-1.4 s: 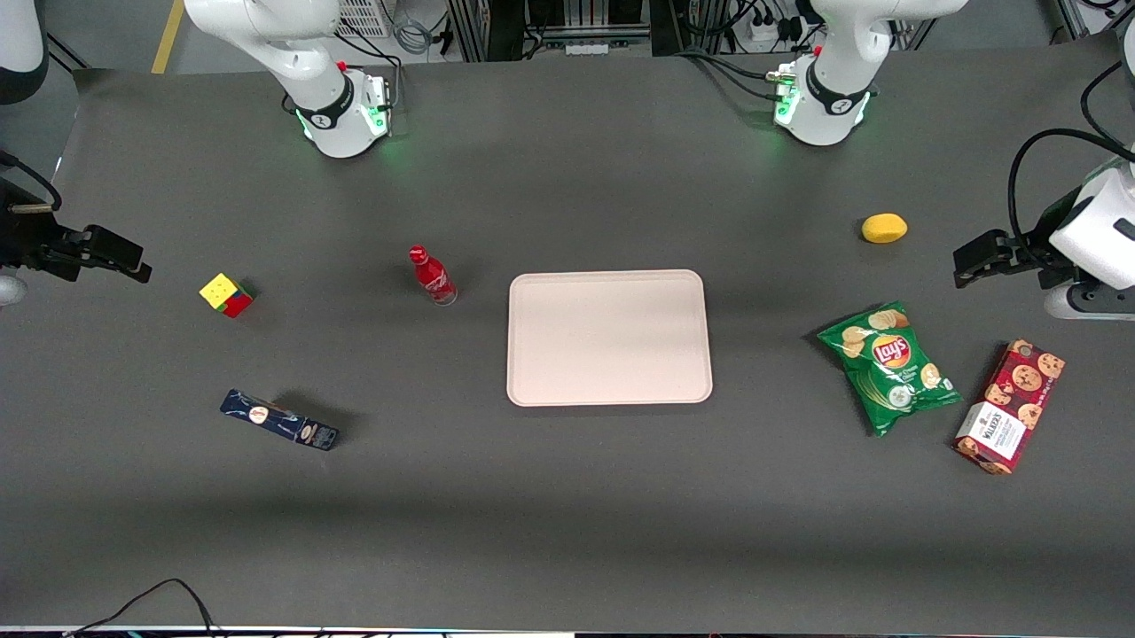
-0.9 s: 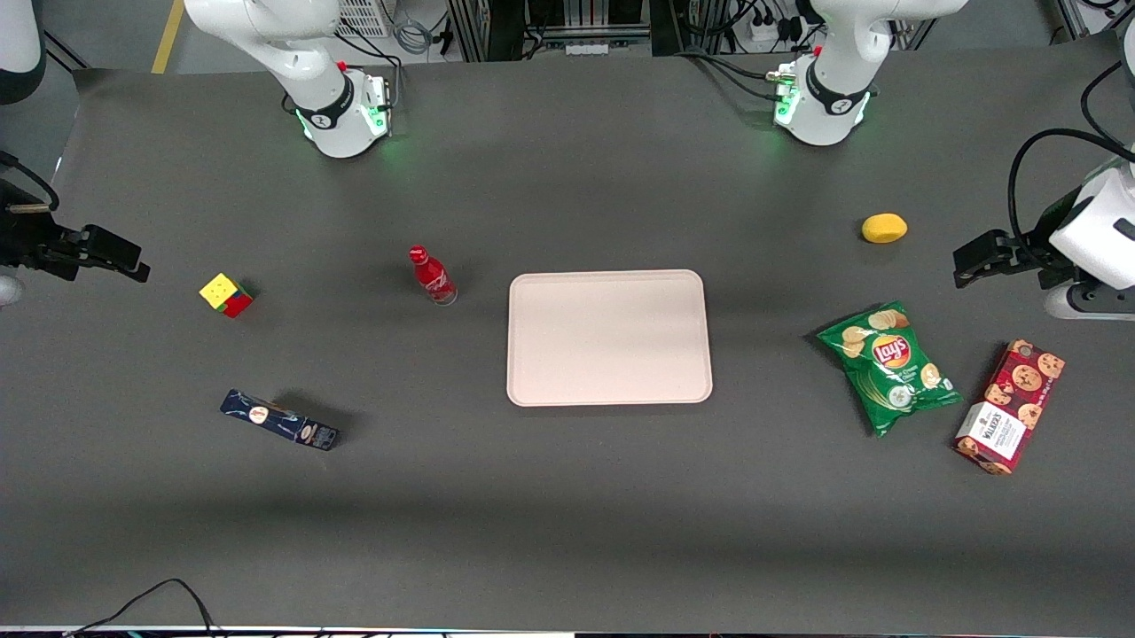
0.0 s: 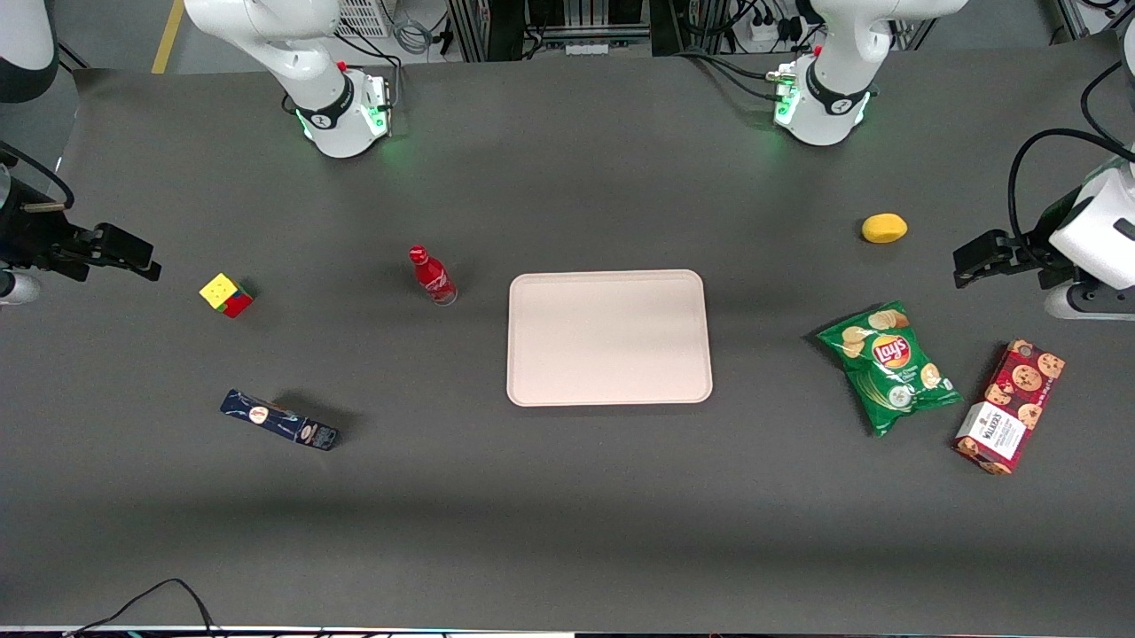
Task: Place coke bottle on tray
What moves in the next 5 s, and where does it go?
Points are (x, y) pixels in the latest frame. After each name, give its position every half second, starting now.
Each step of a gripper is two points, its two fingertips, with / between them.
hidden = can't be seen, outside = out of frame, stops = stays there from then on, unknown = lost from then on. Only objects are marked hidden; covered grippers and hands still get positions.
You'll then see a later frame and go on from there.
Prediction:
gripper: (91, 275)/(157, 275) (137, 270)/(204, 267) (265, 236)/(333, 229) (313, 225)/(378, 216) (365, 261)/(423, 252) (387, 268)/(439, 260) (396, 272)/(446, 263) (399, 270)/(447, 261) (400, 270)/(447, 261) (403, 273)/(448, 264) (416, 272)/(443, 266)

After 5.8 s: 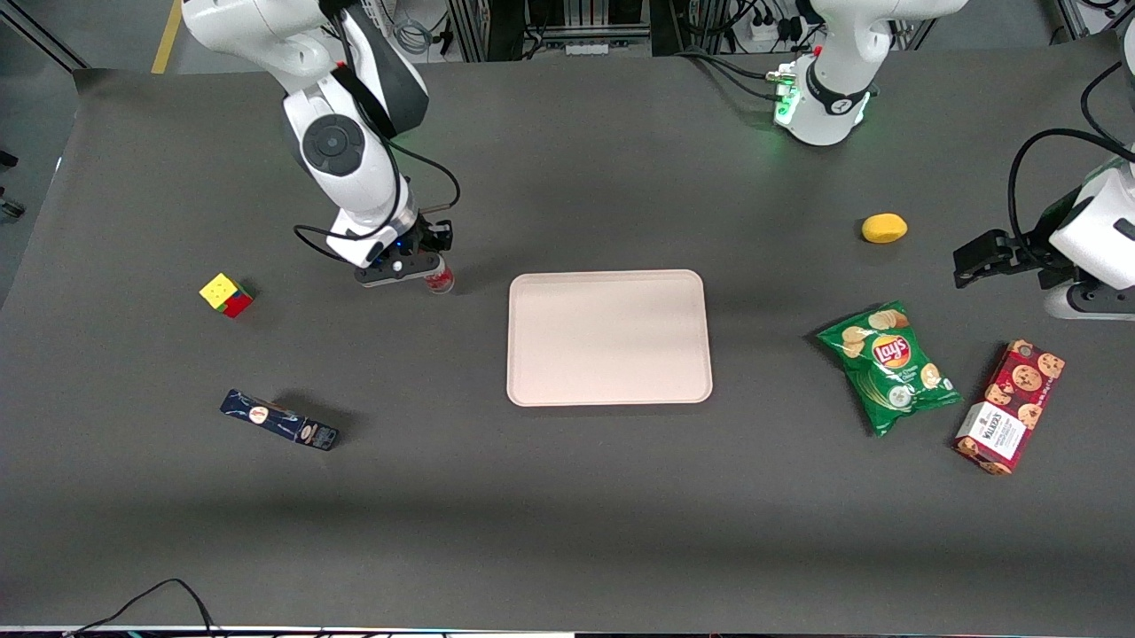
red coke bottle: (431, 268) (400, 246) (418, 228) (494, 235) (521, 283) (523, 308) stops
gripper: (413, 260)/(437, 256) (370, 232)/(400, 226) (385, 216)/(415, 209) (483, 212)/(512, 207) (502, 286)/(529, 282) (509, 304)/(534, 300) (512, 313)/(537, 310) (509, 315)/(539, 310) (499, 315)/(548, 308) (474, 318)/(529, 308) (260, 293)/(329, 277)

